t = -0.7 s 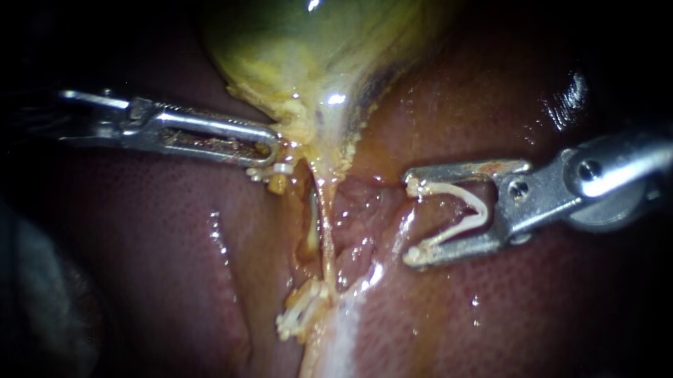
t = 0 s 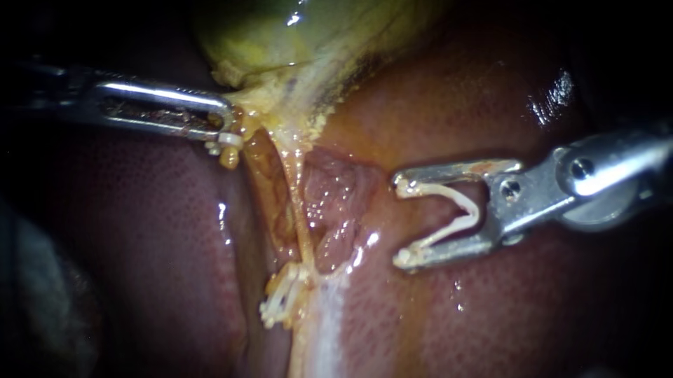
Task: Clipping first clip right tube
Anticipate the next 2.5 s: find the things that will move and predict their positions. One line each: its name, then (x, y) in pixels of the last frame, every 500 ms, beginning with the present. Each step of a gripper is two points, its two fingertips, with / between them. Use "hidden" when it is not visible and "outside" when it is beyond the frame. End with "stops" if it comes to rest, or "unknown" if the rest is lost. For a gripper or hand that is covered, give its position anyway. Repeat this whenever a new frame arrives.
white surgical clip: (439, 222) (385, 233) (331, 245) (293, 263) (283, 281) (281, 283)
thin tissue tube: (302, 227) (302, 227) (303, 228) (299, 229) (291, 234) (290, 236)
right gripper: (393, 178)/(395, 264) (346, 197)/(341, 271) (299, 216)/(286, 279) (261, 237)/(247, 295) (245, 260)/(236, 311) (238, 271)/(233, 299)

